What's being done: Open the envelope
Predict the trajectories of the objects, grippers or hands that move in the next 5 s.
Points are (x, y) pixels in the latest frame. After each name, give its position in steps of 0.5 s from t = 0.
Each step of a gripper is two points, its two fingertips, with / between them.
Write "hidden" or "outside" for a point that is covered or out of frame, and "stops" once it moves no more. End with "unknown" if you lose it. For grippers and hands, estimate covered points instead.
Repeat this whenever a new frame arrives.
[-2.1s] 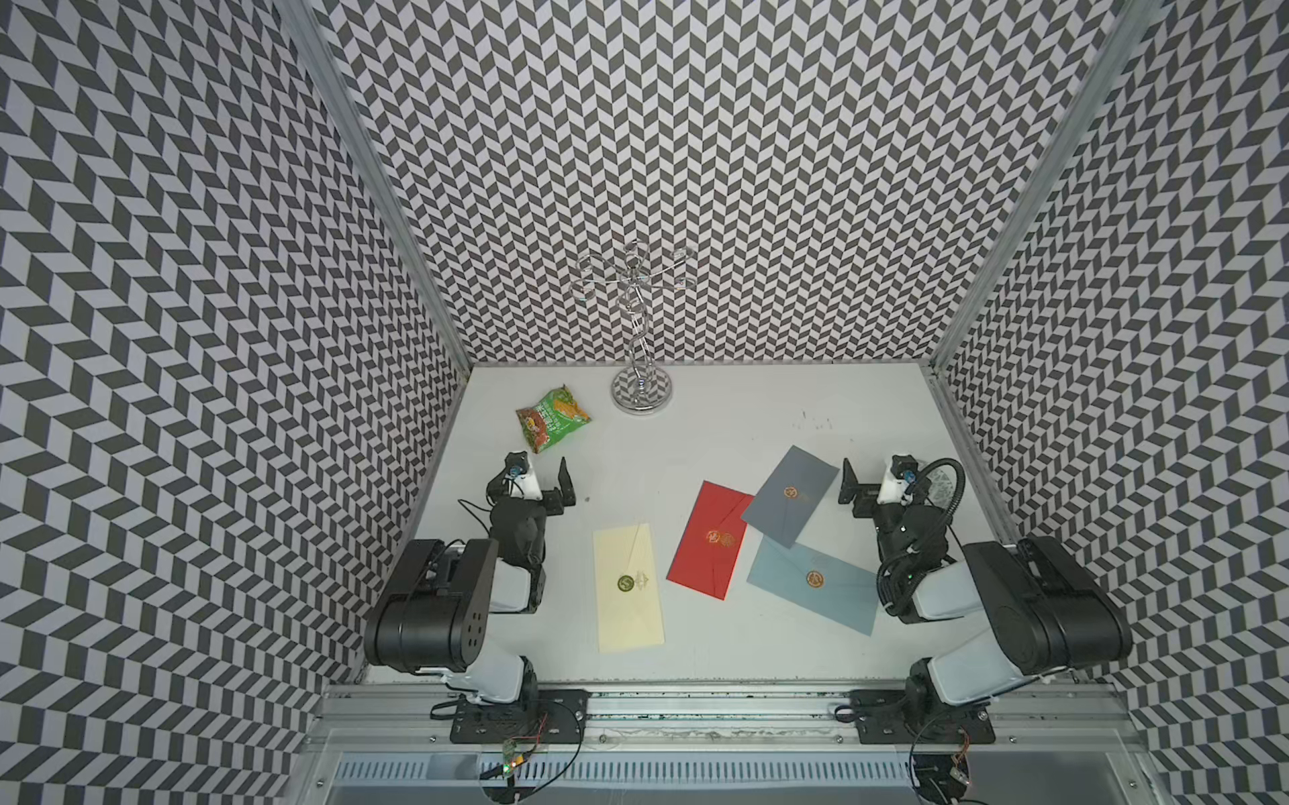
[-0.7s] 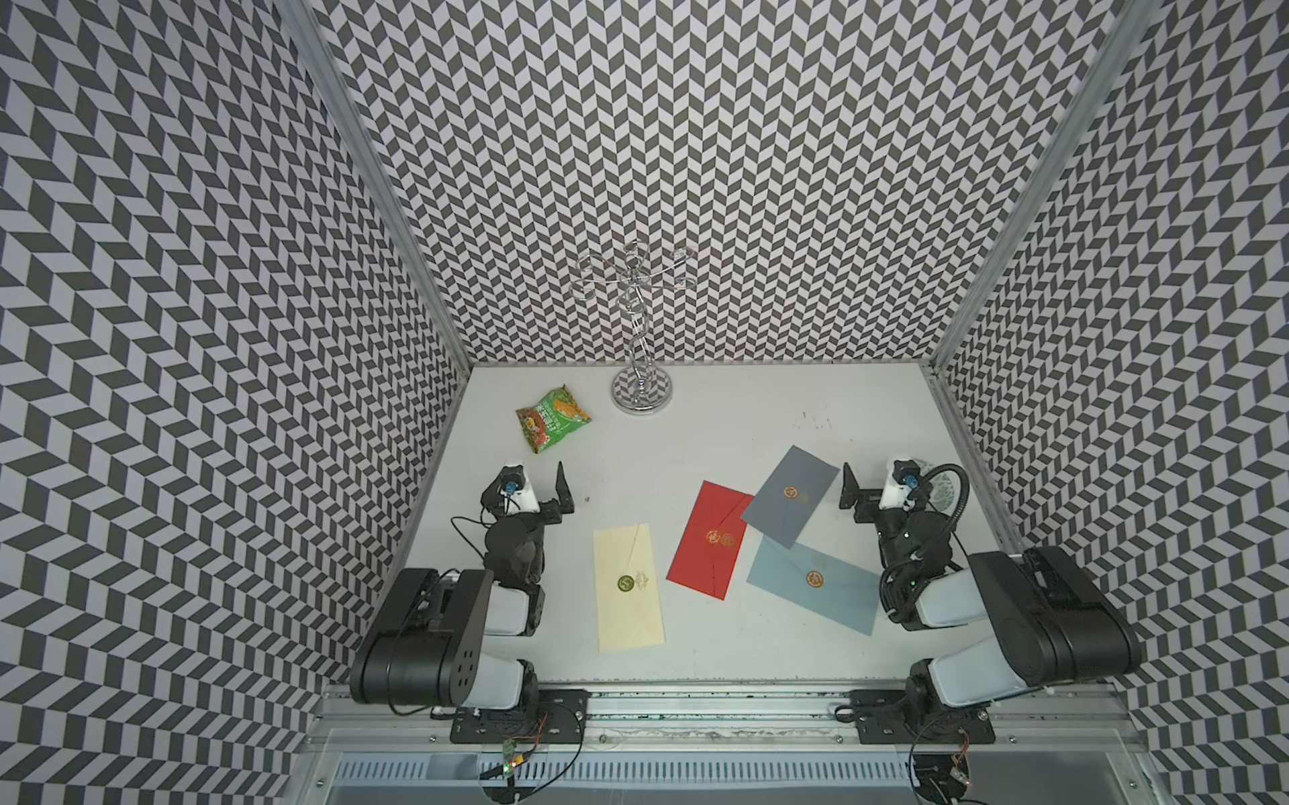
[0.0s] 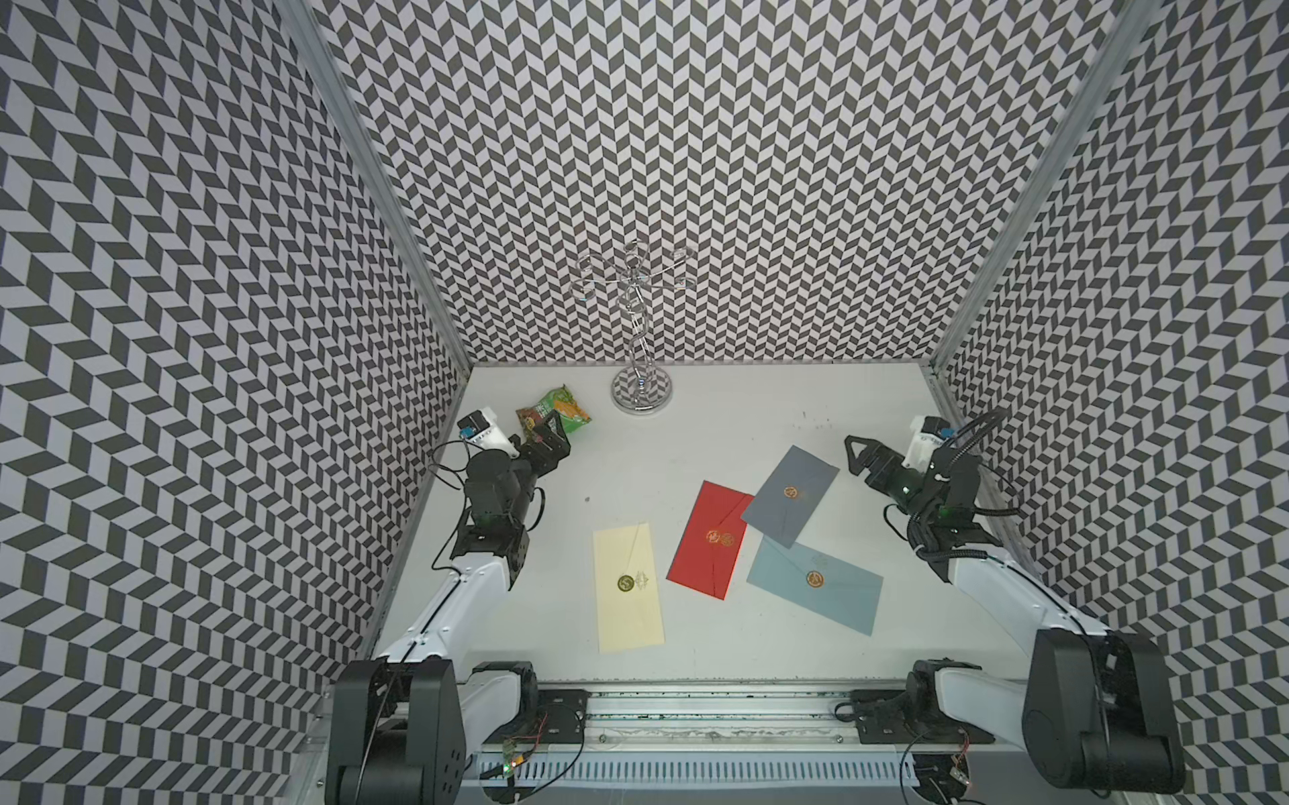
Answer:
robot's left gripper: (519, 436)/(557, 413) (647, 449)/(679, 445) (728, 483)/(764, 496) (727, 513)/(764, 527) (707, 511)/(743, 517) (686, 509)/(725, 513) (665, 512)/(699, 513) (670, 522)/(698, 520) (677, 521)/(706, 520) (669, 505)/(700, 507) (672, 521)/(698, 521)
robot's right gripper: (846, 438)/(878, 455) (809, 473)/(832, 483) (784, 483)/(811, 491) (783, 508)/(810, 517) (755, 513)/(782, 519) (787, 480)/(817, 491) (749, 503)/(767, 504) (725, 525)/(740, 526) stops

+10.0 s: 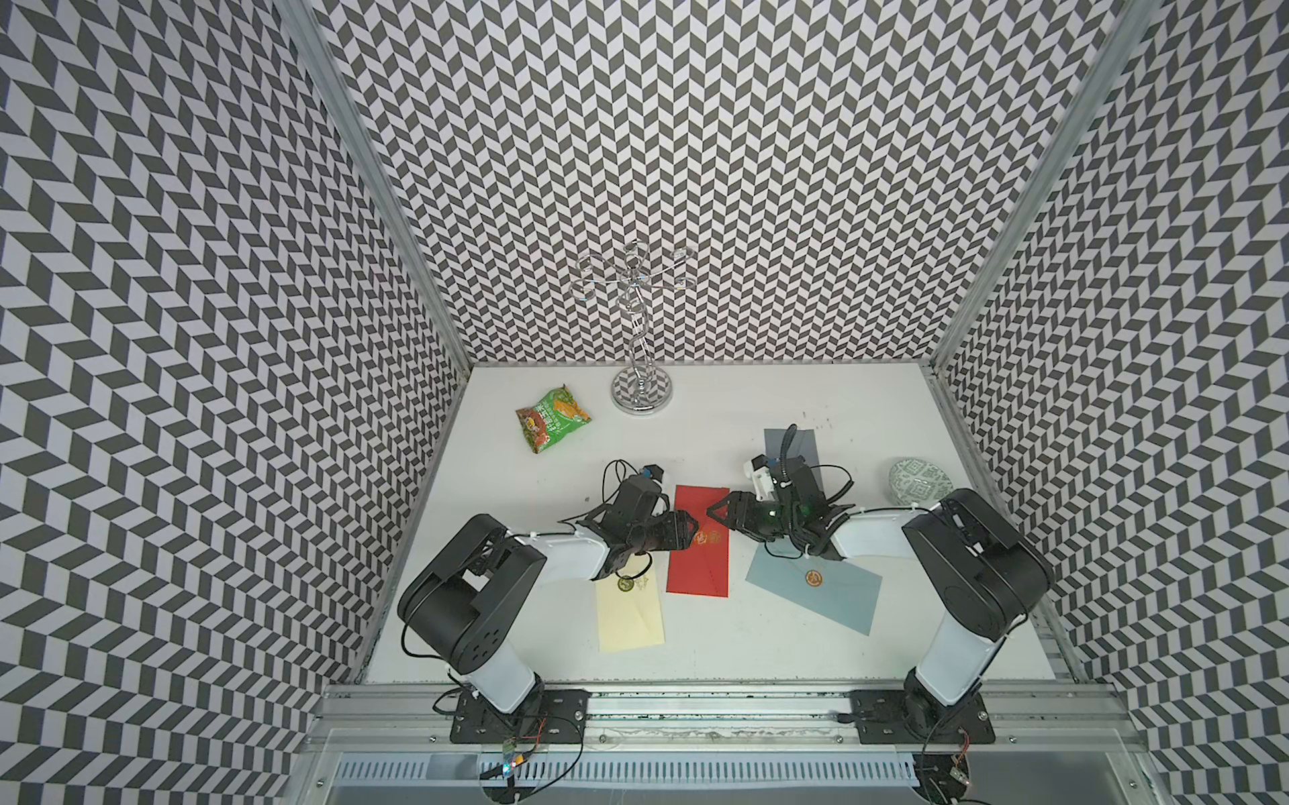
robot's right gripper: (707, 512)/(724, 521) (712, 506)/(730, 515) (713, 562)/(732, 568) (711, 561)/(730, 570) (709, 556)/(726, 565) (715, 546)/(730, 556) (717, 551)/(734, 562) (712, 545)/(728, 558) (714, 531)/(726, 542) (712, 524)/(724, 535) (705, 517)/(716, 525)

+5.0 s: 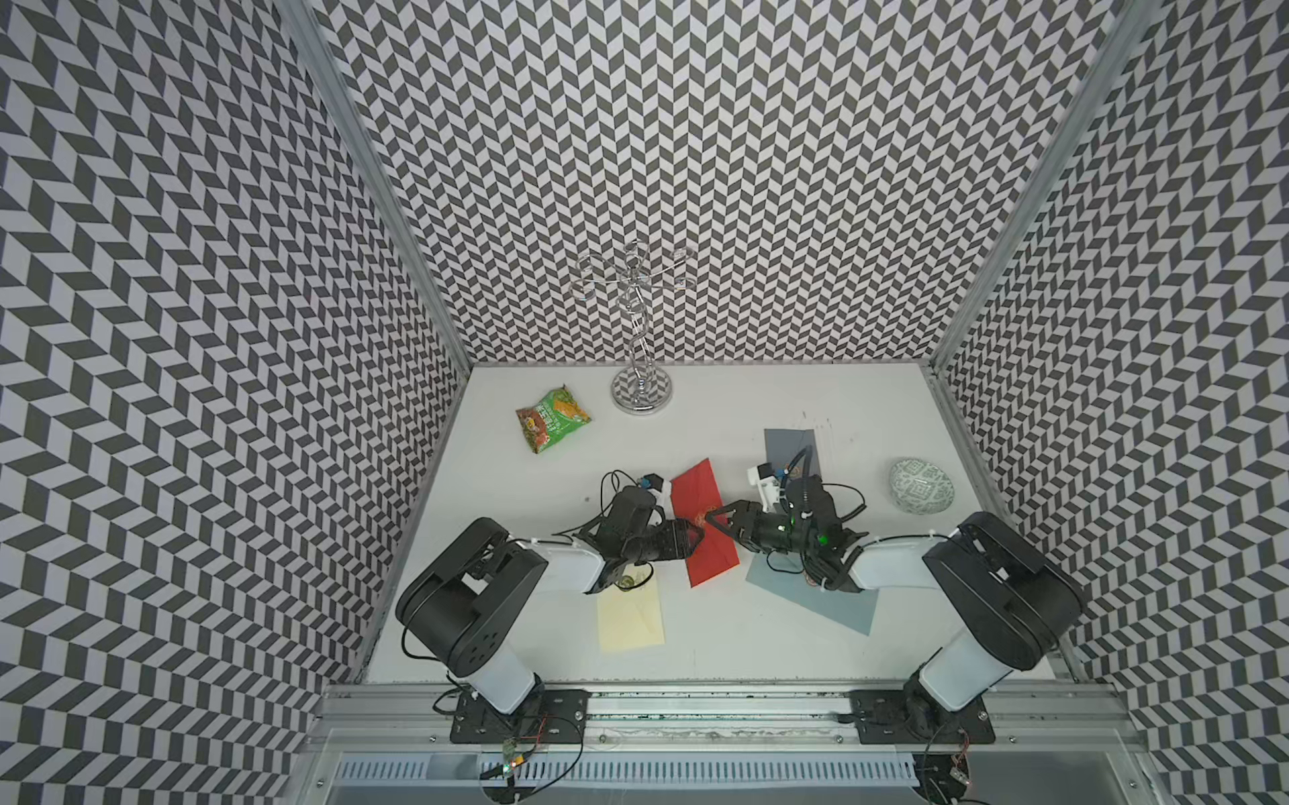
red envelope: (705, 523) (705, 523) (722, 494) (747, 479) (738, 499) (732, 507) (726, 516) (714, 506) stops
robot's left gripper: (681, 538)/(703, 536) (675, 543)/(697, 540) (653, 506)/(677, 504) (664, 485)/(687, 490) (704, 474)/(715, 488) (712, 483)/(716, 492) (712, 485)/(714, 489) (702, 479)/(703, 480) (712, 475)/(713, 475) (713, 476)/(714, 476) (720, 482)/(721, 482)
robot's right gripper: (705, 517)/(716, 525) (711, 528)/(712, 528) (728, 503)/(729, 503) (760, 495)/(761, 494) (749, 519)/(750, 518) (742, 528)/(742, 527) (741, 528)/(741, 527) (749, 516)/(757, 505) (773, 493)/(794, 489) (732, 498)/(761, 494) (737, 489)/(771, 488)

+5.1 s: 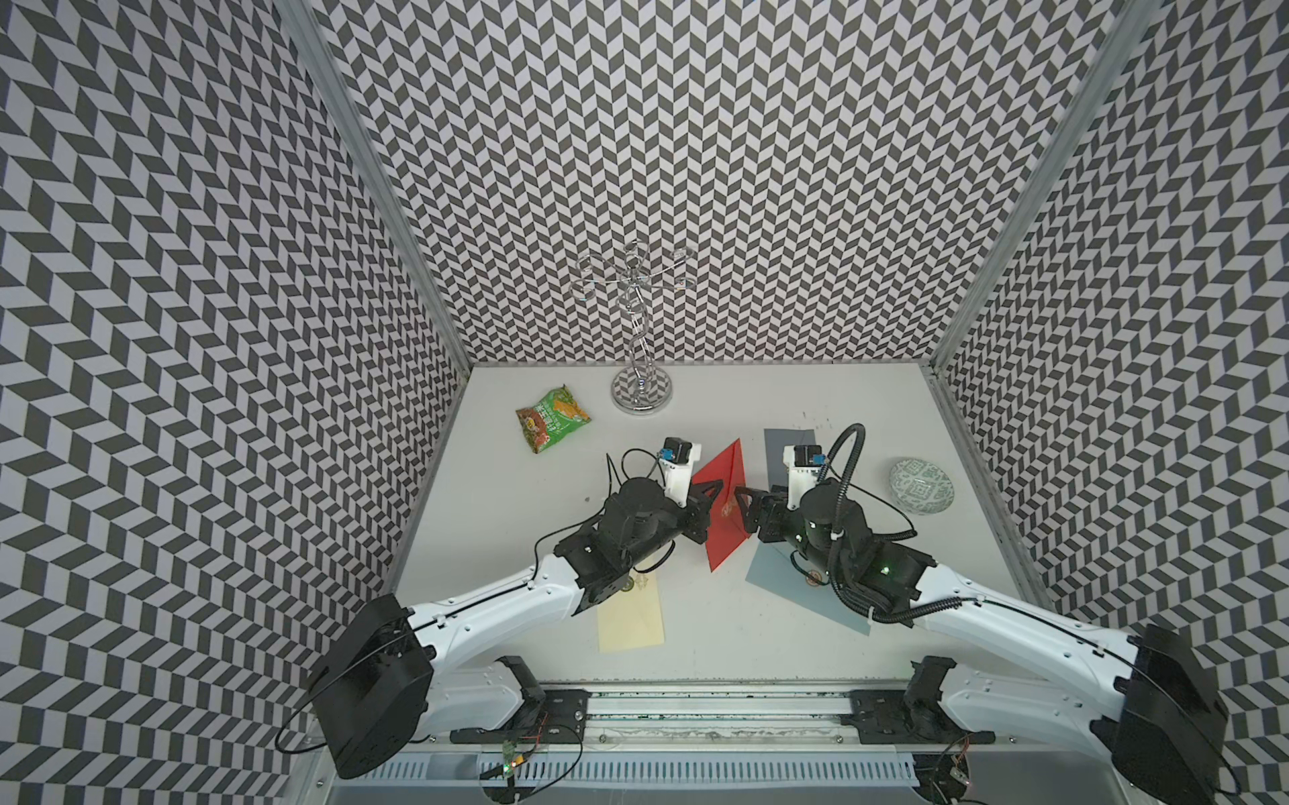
robot's right gripper: (736, 489)/(771, 488) (743, 488)/(777, 488) (726, 488)/(757, 484) (721, 493)/(752, 487) (715, 496)/(745, 491) (716, 481)/(750, 482) (711, 481)/(745, 483) (705, 483)/(741, 484) (703, 486)/(739, 485) (711, 483)/(748, 481) (717, 479)/(756, 479)

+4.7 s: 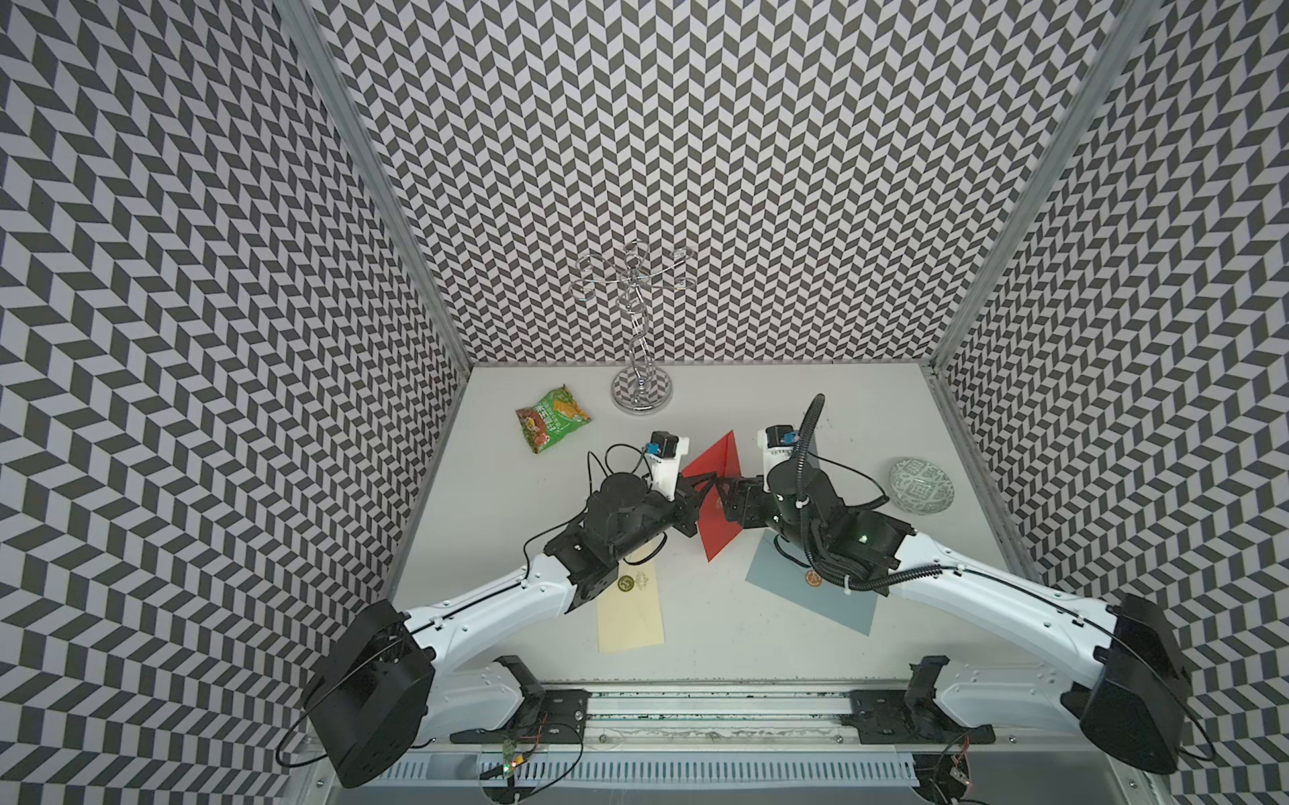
robot's left gripper: (715, 476)/(716, 476) (715, 477)/(715, 477) (716, 476)/(717, 477) (715, 477)/(716, 478) (712, 476)/(713, 476) (702, 469)/(703, 469) (677, 449)/(677, 449) (681, 449)/(681, 449) stops
robot's right gripper: (717, 481)/(755, 479) (721, 476)/(761, 478) (721, 474)/(761, 477) (720, 475)/(759, 477) (721, 474)/(762, 478) (750, 471)/(801, 470) (761, 498)/(806, 482) (723, 511)/(758, 485) (756, 483)/(778, 471) (752, 490)/(761, 481) (749, 501)/(750, 497)

